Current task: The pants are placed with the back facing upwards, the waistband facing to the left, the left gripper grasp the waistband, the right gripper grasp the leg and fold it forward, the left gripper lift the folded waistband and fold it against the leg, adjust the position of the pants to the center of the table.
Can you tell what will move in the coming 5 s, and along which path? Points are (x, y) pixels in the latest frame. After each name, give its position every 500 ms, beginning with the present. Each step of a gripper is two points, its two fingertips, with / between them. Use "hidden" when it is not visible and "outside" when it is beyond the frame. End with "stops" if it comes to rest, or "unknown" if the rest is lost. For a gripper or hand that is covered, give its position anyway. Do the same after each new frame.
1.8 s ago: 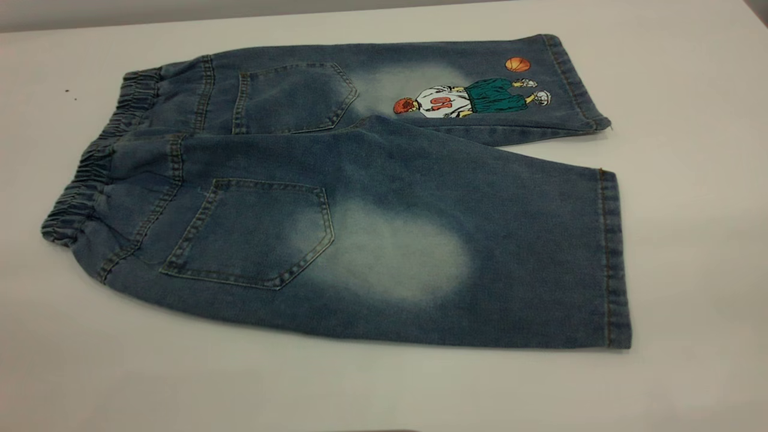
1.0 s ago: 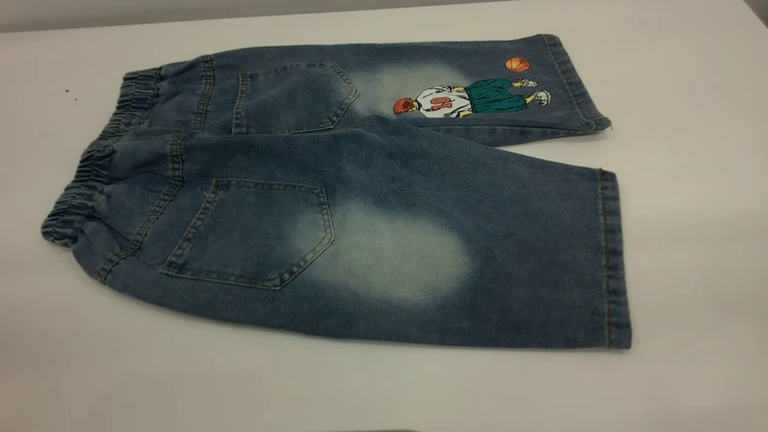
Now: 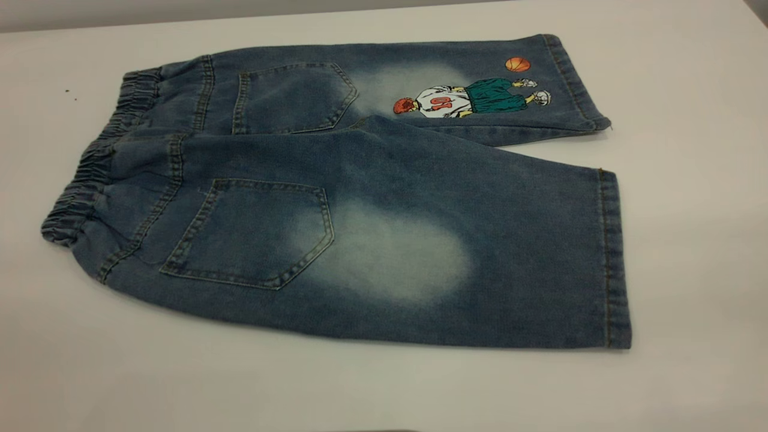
left gripper: outside outside outside outside outside (57, 233)/(0, 251) (69, 223)/(3, 241) (79, 226)/(10, 244) (82, 226)/(34, 242) (79, 221)/(69, 228) (67, 196)/(58, 202)

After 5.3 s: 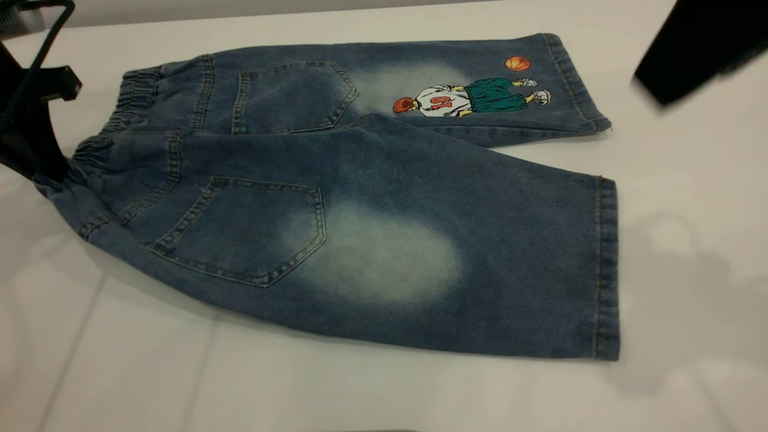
blue denim pants: (347, 196) (346, 196) (346, 196) (346, 196) (347, 196) (345, 188) (347, 161) (355, 108) (351, 83) (345, 74) (347, 71)
left gripper: (64, 176)/(54, 182) (64, 172)/(54, 178) (64, 171)/(54, 177) (65, 170)/(55, 176) (69, 167)/(59, 173) (80, 160)/(71, 166) (99, 128)/(89, 134) (126, 60)/(115, 67) (137, 22)/(125, 30) outside (137, 23)/(124, 30)
right gripper: (660, 106)/(727, 70) (588, 261)/(652, 211) (573, 341)/(631, 286) (575, 367)/(631, 315) (581, 369)/(602, 350) (580, 313)/(594, 304) (585, 209)/(599, 205) (602, 48)/(615, 52) (589, 18)/(603, 20) (563, 15)/(576, 13) (571, 9)/(589, 7)

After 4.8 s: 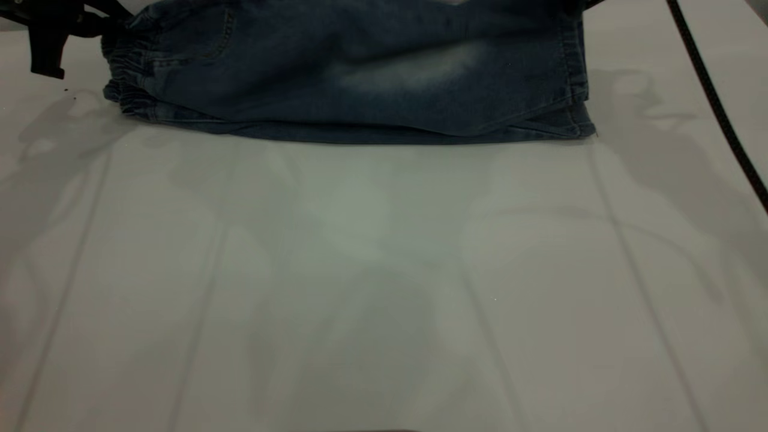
blue denim pants: (348, 70) (346, 73) (346, 78) (350, 80) (350, 80) (350, 80) (350, 80) (367, 79) (387, 81) (370, 83) (385, 93)
left gripper: (140, 23)/(126, 30) (133, 22)/(120, 32) (134, 4)/(116, 47) outside (83, 7)/(28, 11) (124, 44)/(74, 54) (161, 56)/(113, 72) (186, 61)/(143, 74) (194, 65)/(175, 71) outside outside
right gripper: (566, 10)/(580, 7) (576, 9)/(603, 6) (553, 14)/(622, 10) (554, 13)/(624, 4) outside outside outside (335, 23)/(349, 18) (354, 83)/(341, 61) (351, 130)/(340, 111) outside

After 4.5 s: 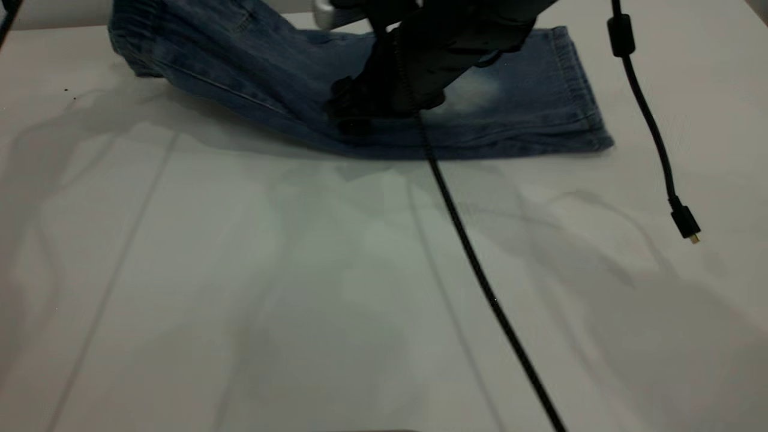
blue denim pants: (370, 83) (385, 94) (401, 104) (417, 114) (431, 119) (444, 125) (456, 129) (453, 131) (419, 150) (403, 157) (403, 157)
left gripper: outside outside outside outside outside outside (411, 94)/(365, 58) (439, 142)/(397, 115) (374, 180)/(336, 142) (347, 150)/(310, 108) outside

